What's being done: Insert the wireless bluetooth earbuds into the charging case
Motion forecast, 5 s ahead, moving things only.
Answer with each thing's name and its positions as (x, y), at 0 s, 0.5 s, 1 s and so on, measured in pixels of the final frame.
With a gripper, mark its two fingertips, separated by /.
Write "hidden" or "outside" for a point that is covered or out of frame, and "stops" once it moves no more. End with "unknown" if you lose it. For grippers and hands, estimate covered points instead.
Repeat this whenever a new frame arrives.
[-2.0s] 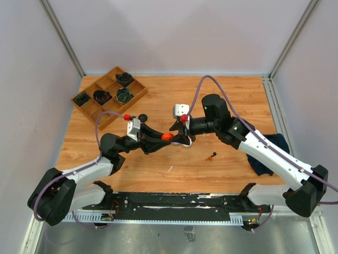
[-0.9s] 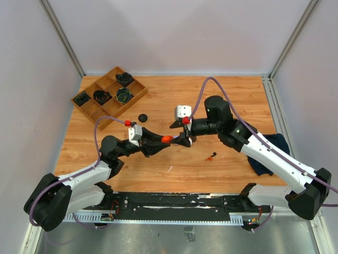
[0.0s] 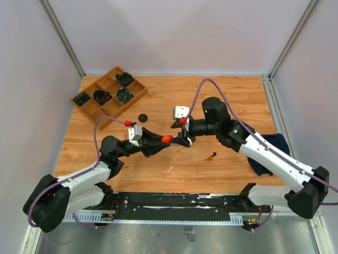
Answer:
robot's left gripper: (170, 140)/(170, 144) (170, 140)/(171, 145) (170, 142)/(171, 147) (167, 143)/(168, 147) (165, 142)/(166, 146) stops
robot's right gripper: (170, 140)/(171, 127) (170, 139)/(171, 126) (170, 136)/(173, 123) (177, 133)/(183, 120) (199, 142)/(208, 136) (205, 155)/(217, 155) (207, 154)/(217, 155) (208, 157)/(217, 158) (209, 159)/(217, 159) (208, 157)/(213, 157) (208, 157)/(211, 157)

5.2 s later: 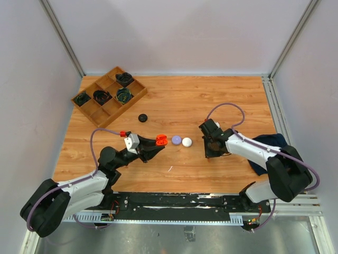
orange charging case: (162, 140) (160, 140) (161, 138) (161, 136) (162, 133) (161, 133) (161, 133) (160, 132) (160, 132) (160, 131) (159, 134)
orange earbud: (209, 159) hidden hidden hidden (164, 130) (161, 131) (161, 131) (160, 132) (160, 132) (160, 133) hidden
robot's left gripper: (163, 142)/(165, 146) (162, 141)/(163, 145) (161, 136)/(163, 140) (162, 133)/(164, 137) (164, 134)/(166, 138) (164, 134)/(166, 138) (164, 133)/(166, 138) (164, 133)/(165, 137) (163, 133)/(165, 137) (163, 132)/(165, 136) (161, 134)/(163, 138)
robot's right gripper: (208, 156)/(211, 156) (200, 138)/(203, 138) (184, 127)/(186, 126) (170, 128)/(172, 126) (165, 129)/(166, 126) (162, 131)/(163, 128) (161, 131)/(163, 128) (160, 131)/(162, 128) (161, 131)/(163, 128) (160, 133)/(164, 127) (167, 131)/(174, 121)

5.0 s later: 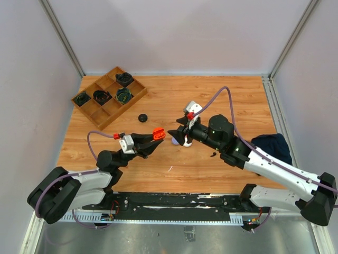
orange charging case: (159, 134) (156, 135) (155, 136) (155, 136) (155, 137) (155, 137) (156, 137) (156, 137) (157, 134) (159, 129) (161, 127)
robot's left gripper: (161, 134)/(163, 138) (157, 135)/(160, 139) (157, 136)/(159, 140) (156, 137)/(159, 141) (157, 137)/(159, 141) (157, 138)/(159, 142) (157, 138)/(160, 142) (158, 138)/(160, 142) (158, 136)/(160, 140) (161, 129)/(163, 133) (162, 127)/(165, 131)
robot's right gripper: (169, 130)/(176, 120) (194, 120)/(204, 114) (212, 116)/(221, 114) (214, 118)/(221, 116) (215, 123)/(220, 121) (216, 124)/(219, 123) (216, 124)/(219, 124) (214, 125)/(216, 124) (205, 114)/(207, 113) (191, 113)/(194, 112) (181, 116)/(184, 114)

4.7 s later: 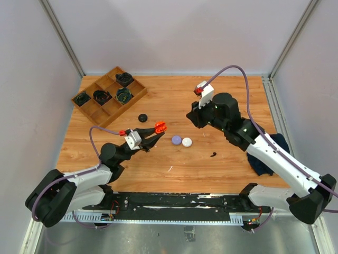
robot's right gripper: (187, 115)/(190, 113) (173, 121)/(175, 119) (163, 124)/(165, 122) (160, 126)/(162, 124) (159, 126)/(161, 124) (159, 126)/(161, 123) (159, 126)/(161, 123) (158, 129)/(161, 124) (161, 130)/(171, 117) (169, 124)/(182, 111) (167, 129)/(179, 115)

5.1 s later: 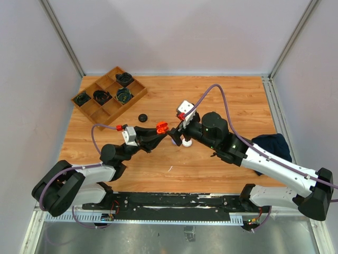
orange charging case: (162, 128) (163, 128) (164, 132) (167, 137) (168, 141) (169, 139) (168, 138) (167, 140) stops
robot's left gripper: (165, 129)/(167, 133) (165, 130)/(167, 133) (166, 133)/(168, 137) (169, 140)/(170, 145) (170, 141)/(171, 146) (171, 138)/(172, 142) (170, 139)/(172, 140) (166, 147)/(168, 147) (168, 145)/(171, 144) (166, 143)/(175, 140) (147, 139)/(162, 136)
robot's right gripper: (166, 131)/(178, 115) (162, 132)/(173, 117) (164, 131)/(175, 115) (169, 148)/(173, 128) (170, 156)/(170, 137) (172, 154)/(173, 134) (179, 144)/(188, 125) (184, 146)/(196, 130) (186, 144)/(200, 129) (187, 142)/(201, 128) (187, 142)/(202, 127)

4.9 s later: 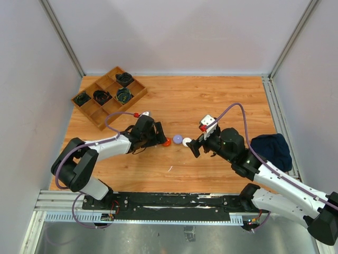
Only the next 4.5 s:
robot's left gripper: (152, 142)/(166, 139) (134, 120)/(149, 117) (134, 117)/(147, 115) (137, 118)/(147, 117) (139, 123)/(147, 123) (150, 116)/(159, 121) (163, 116)/(167, 126) (174, 123)/(174, 134) (178, 126)/(177, 137) (180, 128)/(179, 139)
robot's right gripper: (187, 142)/(201, 128) (188, 140)/(203, 126) (188, 140)/(203, 127) (189, 140)/(203, 127) (188, 142)/(202, 128) (190, 137)/(205, 125) (195, 129)/(210, 121) (185, 132)/(194, 123) (181, 133)/(186, 126) (179, 135)/(182, 131)

